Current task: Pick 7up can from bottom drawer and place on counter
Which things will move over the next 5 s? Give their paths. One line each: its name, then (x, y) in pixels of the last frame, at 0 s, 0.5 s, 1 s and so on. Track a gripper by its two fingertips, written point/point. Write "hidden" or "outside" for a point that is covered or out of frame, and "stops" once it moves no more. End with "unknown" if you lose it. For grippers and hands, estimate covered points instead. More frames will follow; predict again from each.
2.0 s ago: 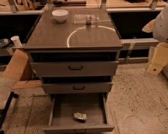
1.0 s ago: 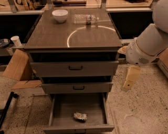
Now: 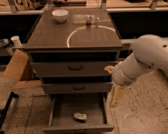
robot gripper: (113, 107)/(104, 69) (110, 110)/(102, 74) (106, 112)/(99, 77) (101, 114)/(95, 81) (97, 116)/(91, 87) (94, 119)/(89, 91) (90, 120)/(87, 93) (84, 122)/(83, 96) (80, 123)/(80, 99) (78, 124)/(78, 101) (83, 125)/(83, 102)

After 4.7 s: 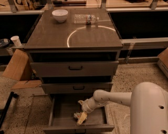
7up can: (80, 116) (80, 116) (80, 116) (80, 116) (80, 116) (80, 116) (80, 116) (80, 116) (80, 116) (80, 114) (80, 111)
robot gripper: (78, 124)/(78, 102) (85, 124)/(85, 102) (92, 122)/(92, 102) (90, 122)/(91, 102) (87, 121)/(88, 101) (84, 121)/(85, 101) (82, 121)/(84, 101) (82, 122)/(84, 103) (82, 122)/(82, 105) (81, 119)/(81, 108) (81, 116)/(82, 107)

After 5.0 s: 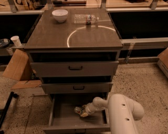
7up can: (80, 111) (80, 110) (80, 110) (78, 111) (75, 112) (74, 112) (73, 110) (75, 107) (77, 105) (80, 100) (85, 91)
robot gripper: (81, 116)/(82, 107) (82, 116)/(82, 106) (81, 116)/(81, 105) (80, 116)/(79, 105) (79, 118)/(76, 106) (78, 118)/(74, 105) (78, 116)/(73, 103) (80, 113)/(74, 100) (83, 110)/(76, 97) (86, 106)/(80, 92) (90, 97)/(85, 83)

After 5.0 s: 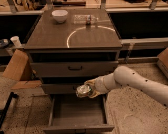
7up can: (85, 91) (91, 78) (93, 73) (94, 69) (99, 57) (102, 48) (103, 43) (102, 37) (100, 30) stops
robot gripper: (90, 97)/(85, 83) (96, 85)/(92, 70) (97, 81)/(94, 65) (99, 77)/(95, 61) (104, 65)/(100, 49) (106, 56)/(103, 39) (107, 52)/(105, 35) (105, 45)/(104, 29) (103, 39)/(103, 23) (102, 38)/(103, 24) (101, 38)/(103, 25)

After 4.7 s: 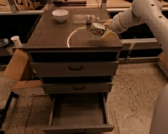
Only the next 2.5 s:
7up can: (100, 30) (100, 30) (99, 31) (99, 33) (98, 34) (98, 35)
robot gripper: (101, 38)/(103, 25) (100, 39)/(103, 25) (100, 39)/(102, 26) (99, 40)/(102, 27) (100, 42)/(104, 23) (101, 44)/(107, 20)

